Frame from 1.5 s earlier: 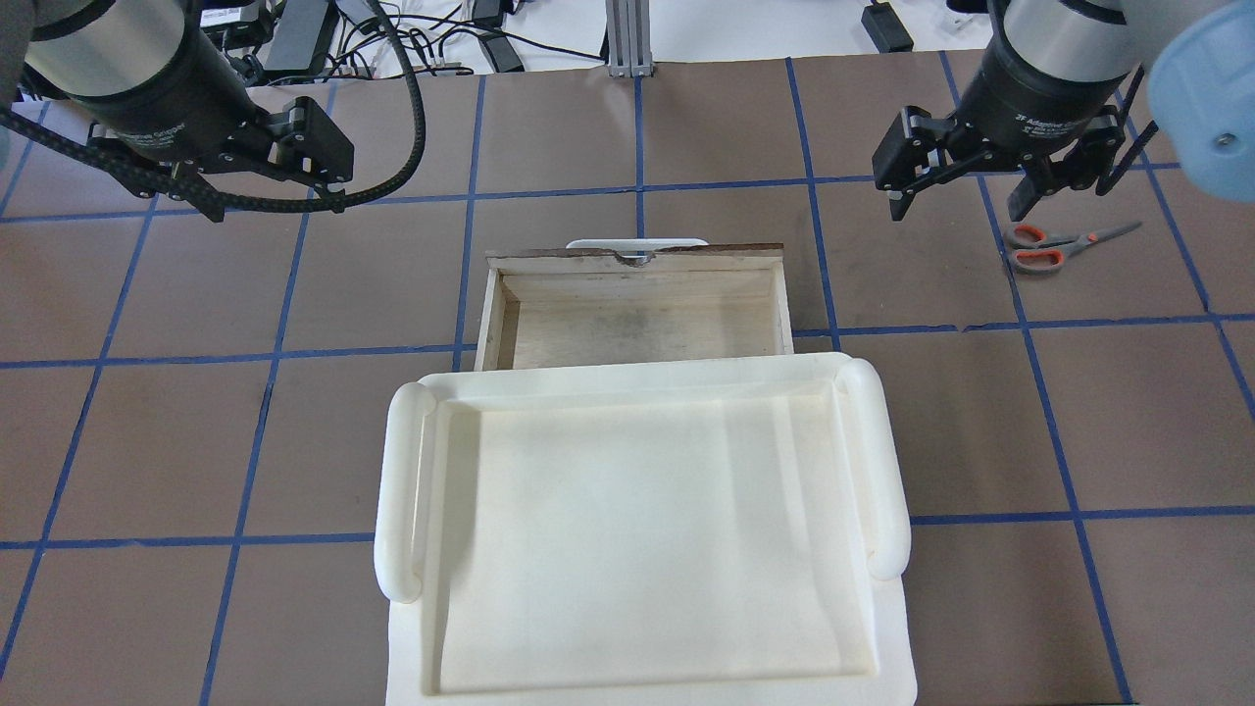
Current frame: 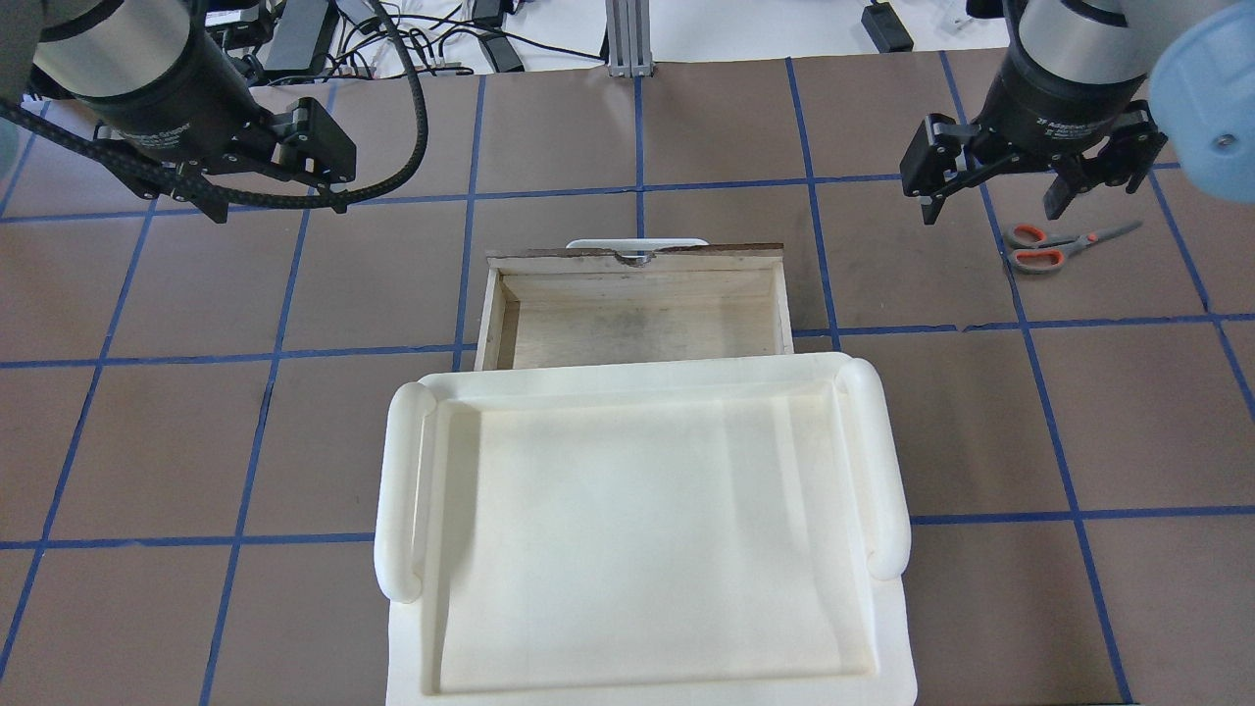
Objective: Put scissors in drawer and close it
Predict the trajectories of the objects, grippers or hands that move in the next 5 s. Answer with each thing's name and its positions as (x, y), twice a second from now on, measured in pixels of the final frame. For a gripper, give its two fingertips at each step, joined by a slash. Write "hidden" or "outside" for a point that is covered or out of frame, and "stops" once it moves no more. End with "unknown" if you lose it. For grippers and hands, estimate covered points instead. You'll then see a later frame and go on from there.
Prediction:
right gripper: (929, 222)/(1051, 216) (949, 222)/(1067, 207) (968, 223)/(1083, 198) (998, 227)/(1099, 189) (1049, 233)/(1116, 185) (1107, 258)/(1138, 202) (1129, 265)/(1144, 211) (1116, 255)/(1133, 210) (1104, 260)/(1112, 214) (1098, 268)/(1088, 221) (1091, 274)/(1080, 225)

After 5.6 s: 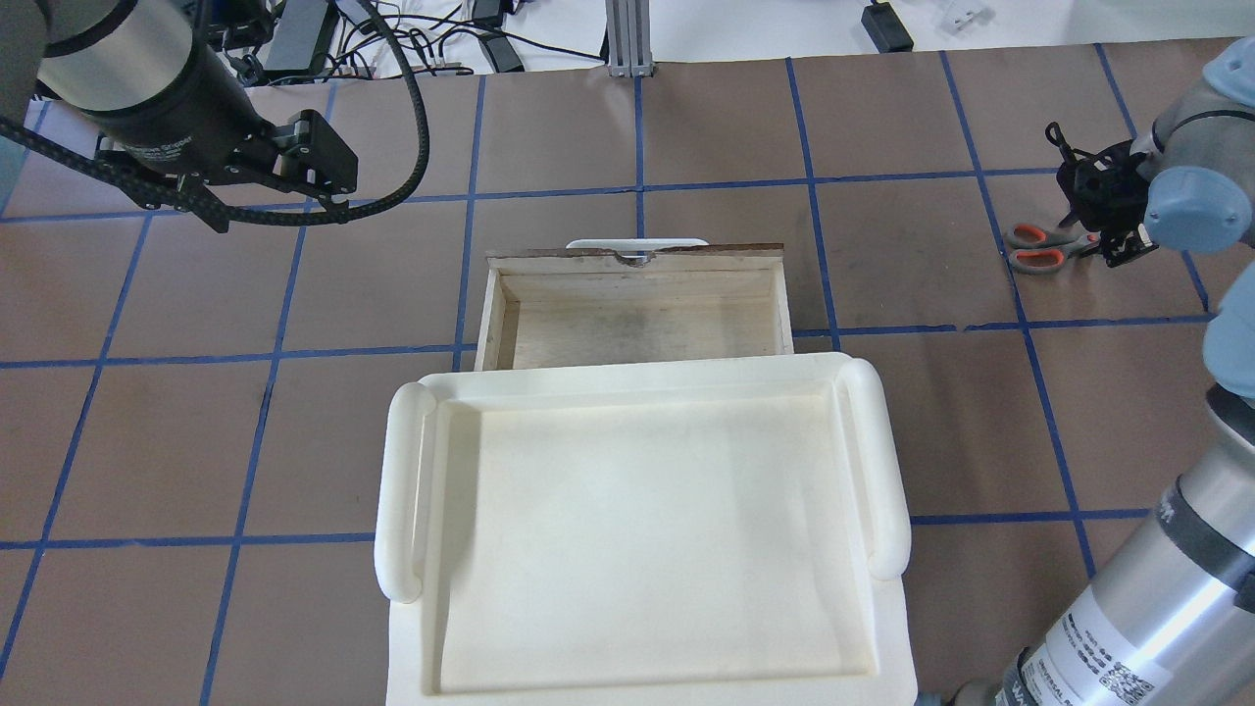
scissors with orange and grey handles: (1061, 243) (1065, 236) (1072, 220) (1006, 192) (881, 179) (747, 224) (662, 273) (627, 306) (623, 336) (625, 349) (627, 350)
left gripper: (224, 231)/(343, 220) (222, 233)/(343, 222) (224, 233)/(345, 222) (224, 233)/(345, 222) (225, 234)/(346, 222) (268, 228)/(387, 217) (299, 220)/(416, 213) (280, 220)/(400, 213) (256, 224)/(379, 218) (252, 214)/(374, 210) (257, 191)/(376, 186)
right gripper: (1102, 255)/(1094, 231) (1104, 237)/(1100, 225) (1110, 222)/(1106, 210) (1044, 198)/(1041, 185) (916, 190)/(916, 175) (770, 239)/(773, 223) (677, 290)/(681, 274) (641, 326)/(645, 310) (639, 352)/(643, 336) (650, 344)/(661, 322) (668, 307)/(694, 273)

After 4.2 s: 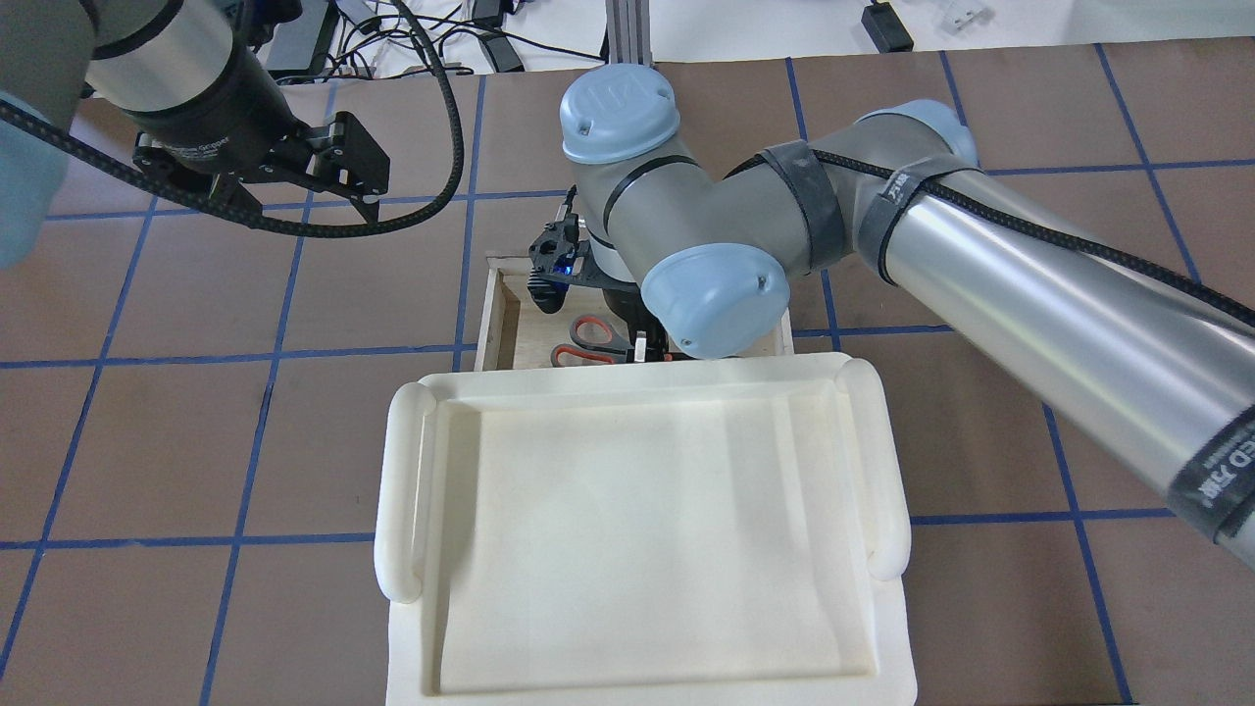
left gripper: (249, 225)/(373, 222) (254, 203)/(375, 198) (259, 180)/(377, 174) (280, 155)/(393, 149) (350, 132)/(453, 126) (450, 147)/(538, 143) (539, 171)/(614, 165) (570, 216)/(641, 208) (571, 239)/(642, 231) stops
right gripper: (641, 363)/(645, 347) (659, 326)/(677, 298) (677, 288)/(710, 248) (726, 245)/(781, 199) (846, 195)/(942, 160) (877, 188)/(982, 167) (899, 182)/(1012, 175) (891, 187)/(1007, 183) (890, 190)/(1008, 186) (897, 197)/(1015, 191) (905, 205)/(1024, 197)

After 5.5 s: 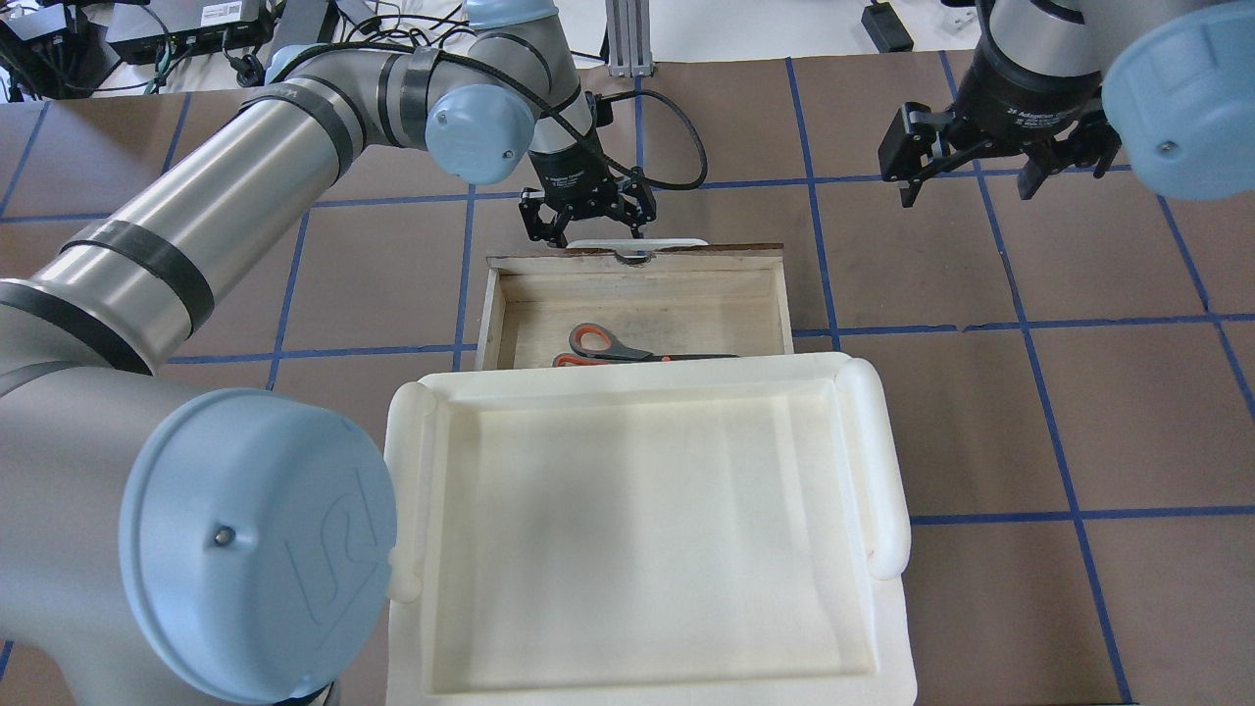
scissors with orange and grey handles: (630, 351) (627, 358) (624, 367) (622, 379) hidden hidden hidden hidden hidden hidden hidden
wooden drawer with white handle: (635, 322) (634, 327) (632, 334) (630, 344) (627, 360) (625, 375) (625, 388) (625, 399) (625, 404) stops
left gripper: (563, 247)/(637, 239) (554, 257)/(633, 246) (550, 267)/(630, 255) (548, 277)/(628, 264) (542, 292)/(624, 278) (537, 307)/(620, 293) (533, 321)/(618, 307) (528, 333)/(614, 323) (524, 344)/(609, 334) (519, 350)/(605, 342) (513, 360)/(602, 354)

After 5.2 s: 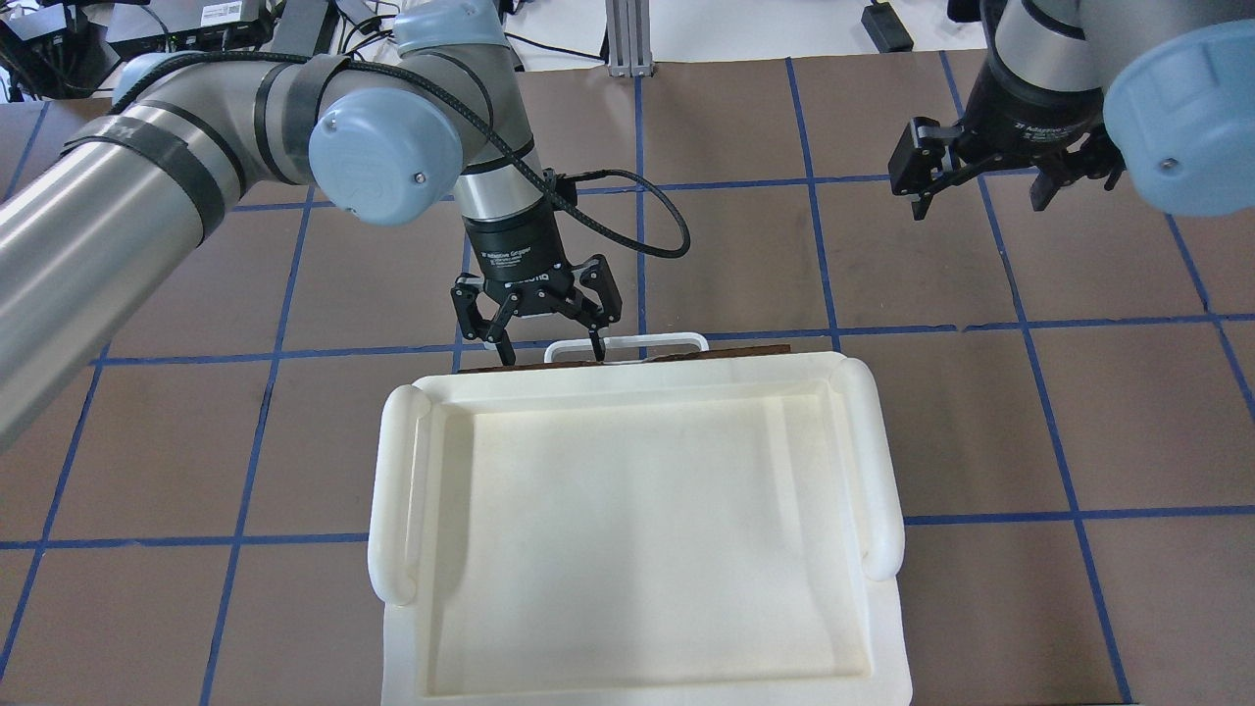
left gripper: (510, 365)/(600, 359) (508, 373)/(598, 366) (504, 375)/(595, 368) (494, 381)/(587, 374) (489, 386)/(584, 378) (487, 383)/(581, 376) (447, 327)/(544, 321) (391, 254)/(493, 250) (356, 212)/(462, 205) (321, 169)/(431, 161) (277, 208)/(394, 212)
right gripper: (918, 218)/(1037, 208) (918, 218)/(1037, 210) (919, 220)/(1037, 210) (918, 220)/(1037, 211) (918, 221)/(1037, 213) (920, 224)/(1037, 216) (916, 225)/(1035, 217) (907, 227)/(1026, 220) (896, 231)/(1014, 226) (885, 235)/(1003, 231) (885, 232)/(1002, 228)

